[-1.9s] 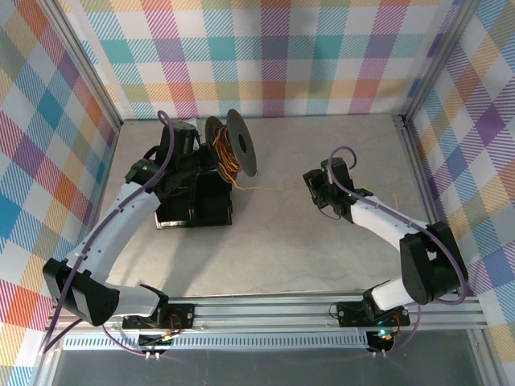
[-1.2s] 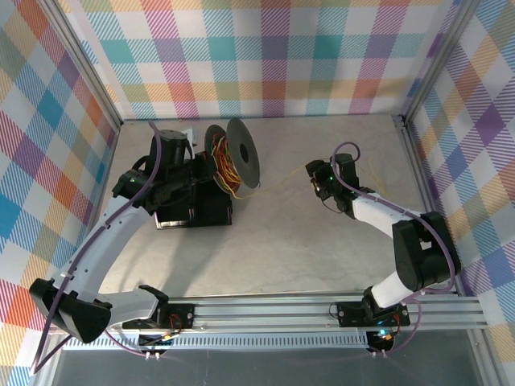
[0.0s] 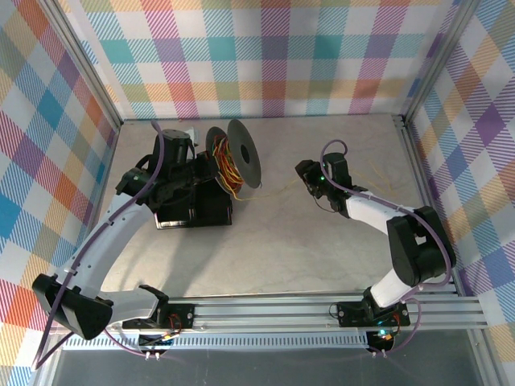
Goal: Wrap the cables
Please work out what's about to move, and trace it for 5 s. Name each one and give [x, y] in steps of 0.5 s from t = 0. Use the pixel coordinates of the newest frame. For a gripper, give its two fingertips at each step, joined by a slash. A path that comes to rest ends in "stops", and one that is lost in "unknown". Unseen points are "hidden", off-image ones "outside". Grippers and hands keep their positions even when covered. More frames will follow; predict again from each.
dark grey cable spool: [234, 156] [235, 157] [241, 170] [264, 186] [266, 189] [264, 186] [262, 183] stops
thin yellow cable: [295, 181] [295, 181] [295, 175] [286, 159] [274, 145] [276, 147] [277, 149] [278, 151] [295, 145] stops
robot's left gripper: [214, 163]/[214, 163] [214, 164]/[214, 164] [221, 175]/[221, 175] [242, 195]/[242, 195] [249, 196]/[249, 196] [249, 184]/[249, 184] [246, 187]/[247, 187] stops
robot's right gripper: [301, 166]/[307, 175] [304, 170]/[307, 175] [315, 160]/[315, 160] [298, 142]/[298, 142] [278, 126]/[278, 126] [268, 136]/[269, 136] [263, 157]/[264, 157] [277, 148]/[284, 149] [310, 156]/[325, 168] [338, 150]/[339, 173] [342, 147]/[340, 155]

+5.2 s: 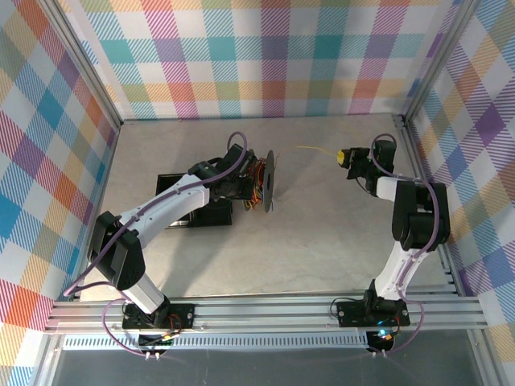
dark grey cable spool: [259, 181] [261, 186] [262, 190] [263, 191] [262, 179] [261, 167] [261, 164] [261, 161] [260, 159] [259, 157] [264, 156]
thin yellow cable: [296, 146] [295, 141] [294, 135] [292, 129] [289, 121] [286, 113] [285, 146] [284, 178] [284, 192] [285, 191] [292, 179]
robot's left gripper: [245, 188]/[245, 188] [249, 190]/[249, 190] [245, 195]/[245, 195] [248, 200]/[248, 200] [249, 196]/[249, 196] [247, 173]/[247, 173] [238, 164]/[238, 164] [245, 162]/[245, 162] [243, 160]/[243, 160] [240, 157]/[240, 157] [249, 161]/[249, 161]
robot's right gripper: [342, 153]/[341, 153] [324, 104]/[324, 104] [328, 118]/[328, 118] [328, 112]/[328, 113] [314, 98]/[314, 98] [294, 94]/[295, 95] [290, 147]/[290, 147] [294, 195]/[294, 195] [298, 205]/[298, 206] [300, 195]/[300, 196] [300, 182]/[300, 182]

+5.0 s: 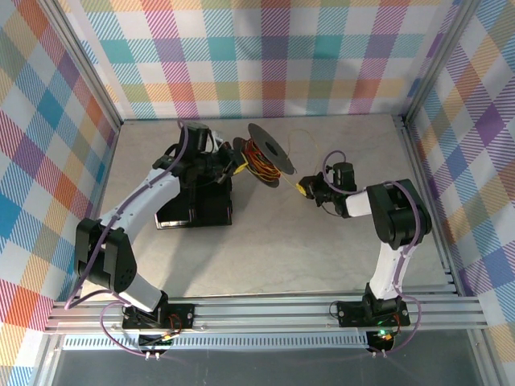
dark grey cable spool: [264, 156] [271, 164] [273, 169] [268, 166] [264, 163] [255, 161] [252, 165] [252, 170] [252, 171] stops
thin yellow cable: [292, 179] [295, 178] [299, 182] [302, 190] [298, 190] [292, 190] [289, 199] [285, 211] [282, 214] [279, 215] [280, 211]
robot's left gripper: [248, 161]/[248, 161] [264, 166]/[264, 166] [256, 173]/[256, 173] [251, 171]/[251, 171] [244, 168]/[244, 168] [235, 166]/[235, 166] [232, 169]/[232, 169] [230, 174]/[230, 174] stops
robot's right gripper: [300, 182]/[300, 182] [299, 171]/[299, 171] [303, 172]/[307, 181] [307, 169]/[321, 182] [300, 177]/[322, 184] [309, 176]/[335, 178] [307, 170]/[327, 156] [303, 163]/[314, 144] [296, 169]/[302, 150] [293, 163]/[294, 158] [296, 153]/[296, 153]

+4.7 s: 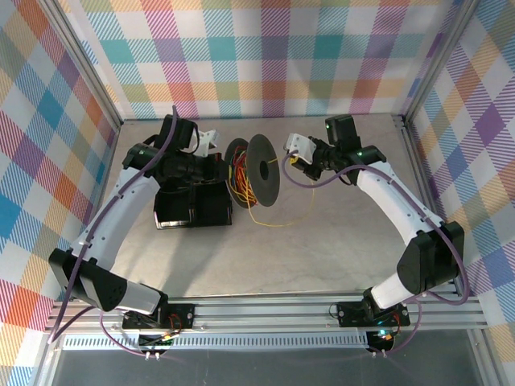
dark grey cable spool: [252, 171] [257, 175] [271, 203] [275, 209] [270, 199] [263, 186] [258, 178] [258, 175] [257, 175] [266, 177] [274, 179]
thin yellow cable: [278, 216] [281, 207] [288, 197] [280, 186] [273, 175] [267, 177] [265, 191] [267, 196] [268, 195] [272, 193] [276, 190]
robot's left gripper: [230, 174]/[230, 174] [231, 181]/[231, 181] [248, 206]/[248, 206] [253, 208]/[253, 208] [256, 199]/[256, 199] [249, 185]/[249, 185] [247, 182]/[247, 182] [247, 178]/[247, 178] [243, 181]/[243, 181] [250, 186]/[250, 186] [252, 188]/[252, 188]
robot's right gripper: [293, 159]/[293, 158] [305, 146]/[305, 146] [304, 111]/[304, 111] [280, 94]/[280, 94] [275, 120]/[275, 120] [267, 150]/[267, 150] [271, 201]/[271, 201] [283, 223]/[283, 223] [289, 209]/[290, 209] [294, 190]/[294, 190] [295, 177]/[295, 177]

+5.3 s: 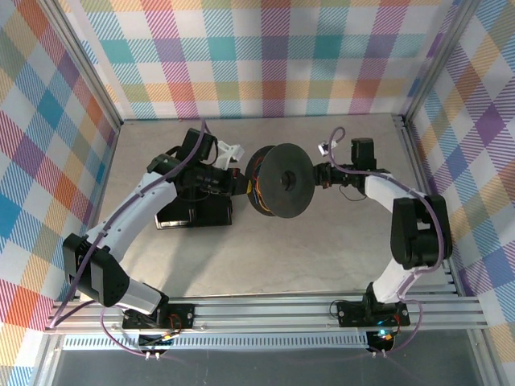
dark grey cable spool: [279, 180] [279, 184] [279, 175] [279, 159] [279, 155] [276, 163] [284, 176] [295, 185] [300, 189] stops
thin yellow cable: [279, 187] [281, 185] [282, 182] [282, 177] [280, 176] [277, 178] [284, 191] [297, 204] [304, 209] stops
robot's left gripper: [251, 189]/[251, 189] [248, 186]/[248, 186] [250, 179]/[250, 179] [252, 162]/[252, 162] [251, 158]/[251, 158] [250, 164]/[250, 164] [265, 179]/[265, 179] [270, 189]/[270, 189] [250, 196]/[270, 189] [219, 181]/[249, 180] [165, 204]/[196, 199]
robot's right gripper: [299, 174]/[299, 174] [303, 181]/[303, 181] [304, 182]/[305, 181] [306, 174]/[316, 173] [306, 176]/[321, 182] [312, 174]/[328, 182] [320, 185]/[339, 195] [320, 188]/[338, 199] [320, 190]/[339, 201] [329, 197]/[352, 200] [342, 200]/[368, 205]

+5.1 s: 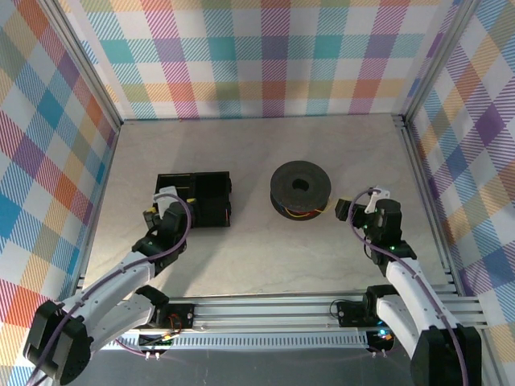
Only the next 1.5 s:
black plastic bin: [192, 200] [196, 194] [197, 191] [198, 190]
robot's left gripper: [156, 206]/[187, 200] [153, 196]/[182, 190] [155, 187]/[183, 182] [156, 184]/[184, 179]
robot's right gripper: [346, 200]/[372, 205] [357, 193]/[384, 202] [349, 188]/[376, 191] [346, 185]/[373, 187]

